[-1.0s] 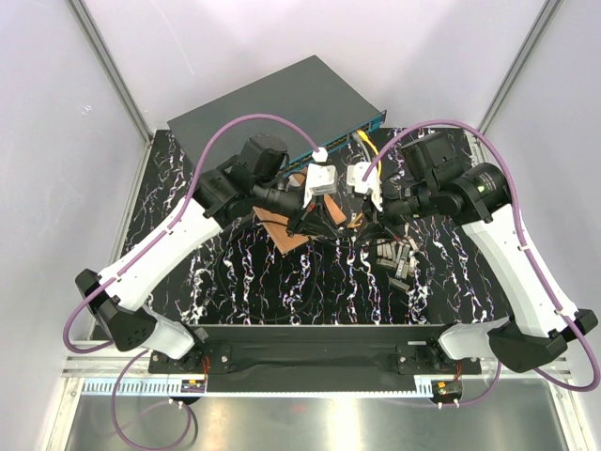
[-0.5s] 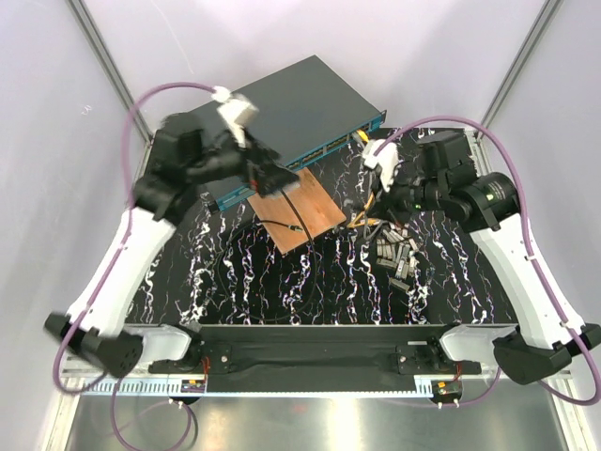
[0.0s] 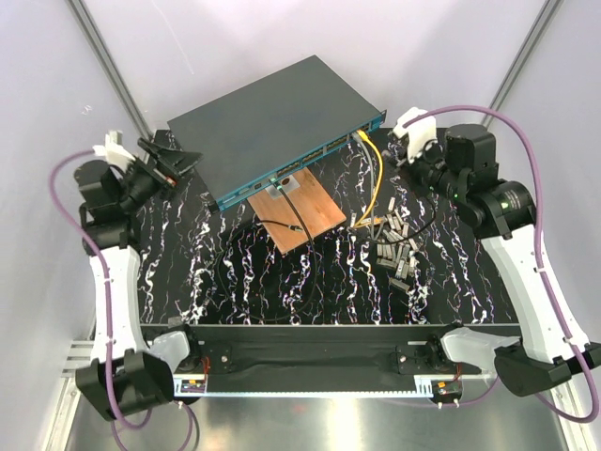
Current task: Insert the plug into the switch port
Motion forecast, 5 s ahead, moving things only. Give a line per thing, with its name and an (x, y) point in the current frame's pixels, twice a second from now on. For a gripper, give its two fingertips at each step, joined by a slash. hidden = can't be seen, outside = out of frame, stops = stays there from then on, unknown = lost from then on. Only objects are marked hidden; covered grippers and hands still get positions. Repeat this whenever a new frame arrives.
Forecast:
black cable plug: (388, 156) (407, 141) (404, 136) (385, 137) (375, 138) (372, 137) stops
robot's left gripper: (192, 173)/(201, 154) (194, 184)/(202, 163) (204, 179)/(207, 165) stops
robot's right gripper: (402, 170)/(402, 170) (421, 156)/(421, 156) (416, 148)/(416, 148) (396, 150)/(396, 150) (384, 151)/(384, 151) (380, 146)/(380, 146) stops

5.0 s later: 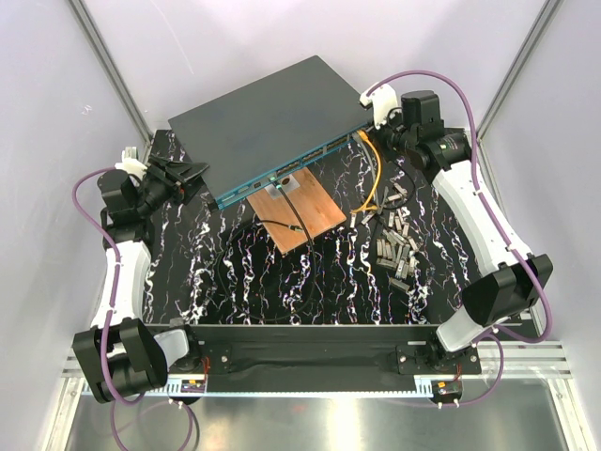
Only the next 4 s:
robot's left gripper: (206, 177)/(207, 165) (206, 177)/(207, 165) (206, 177)/(207, 165) (207, 177)/(208, 165) (207, 177)/(208, 165) (208, 178)/(209, 166) (208, 177)/(209, 165) (200, 178)/(205, 162) (171, 179)/(182, 158)
robot's right gripper: (376, 144)/(376, 144) (377, 141)/(377, 141) (375, 140)/(375, 140) (374, 140)/(374, 140) (373, 140)/(373, 140) (373, 138)/(373, 138) (371, 138)/(375, 135) (386, 137)/(398, 129) (401, 157)/(432, 143)

